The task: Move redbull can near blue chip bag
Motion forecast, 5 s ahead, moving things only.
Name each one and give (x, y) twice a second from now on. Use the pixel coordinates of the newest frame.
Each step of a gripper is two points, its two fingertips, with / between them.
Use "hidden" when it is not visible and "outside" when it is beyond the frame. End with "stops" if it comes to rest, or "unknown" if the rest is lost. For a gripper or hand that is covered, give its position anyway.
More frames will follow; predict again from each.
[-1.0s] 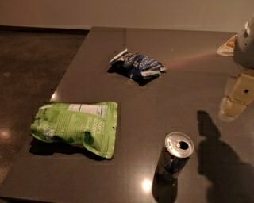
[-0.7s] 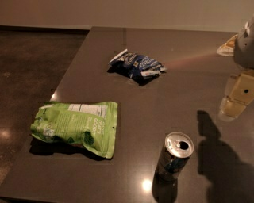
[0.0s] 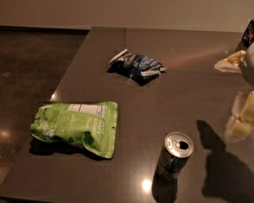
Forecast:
Red Bull can: (174, 157) (174, 157) (174, 157) (174, 157) (174, 157) (174, 156) (174, 155) (175, 135) (172, 107) (164, 86) (156, 74)
robot gripper: (215, 67)/(229, 138) (204, 83)/(223, 166) (190, 95)/(210, 184) (177, 103)/(197, 197) (169, 107)/(187, 196) (163, 117)/(176, 189) (161, 134)/(165, 169) (163, 116)/(166, 145) (162, 88)/(162, 111) (157, 67)/(155, 86) (150, 56)/(146, 71)

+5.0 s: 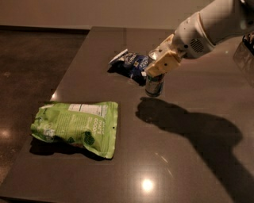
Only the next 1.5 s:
Red Bull can: (156, 74) (149, 70) (148, 71) (149, 73)
robot gripper: (150, 56)/(146, 71) (143, 54)/(138, 68) (141, 56)/(137, 69) (142, 58)/(139, 71)

